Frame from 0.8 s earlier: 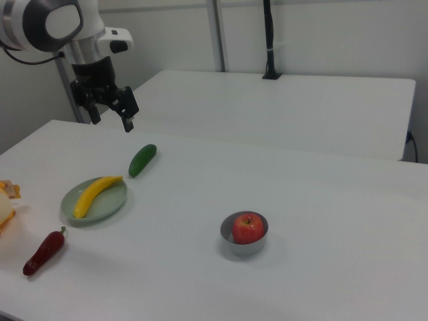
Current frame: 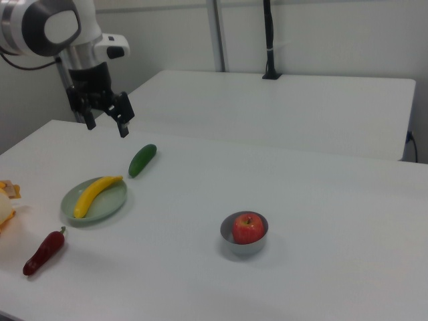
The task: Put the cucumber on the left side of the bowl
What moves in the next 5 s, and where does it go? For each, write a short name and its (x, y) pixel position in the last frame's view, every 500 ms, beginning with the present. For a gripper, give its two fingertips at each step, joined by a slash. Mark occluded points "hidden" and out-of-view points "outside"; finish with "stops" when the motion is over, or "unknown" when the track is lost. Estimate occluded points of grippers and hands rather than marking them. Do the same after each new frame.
green cucumber: (142, 160) (142, 160) (142, 160) (142, 160) (142, 160) (142, 155) (141, 142) (140, 129) (159, 155) (178, 182) (195, 206)
gripper: (126, 135)/(95, 128) (118, 145)/(89, 140) (134, 144)/(109, 139) (146, 142)/(124, 138) (150, 155)/(128, 152) (149, 162)/(135, 160) (145, 140)/(134, 138) (146, 131)/(134, 129) (158, 155)/(143, 154) (186, 193)/(170, 192) (206, 216)/(190, 215)

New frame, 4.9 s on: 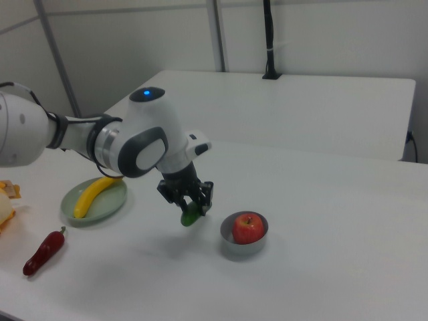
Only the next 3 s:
green cucumber: (195, 205) (197, 214) (200, 223) (203, 232) stops
gripper: (204, 214)/(188, 213) (210, 227)/(194, 226) (213, 231)/(192, 230) (218, 229)/(187, 227) (204, 198)/(173, 194) (153, 138)/(122, 127) (128, 134)/(100, 123)

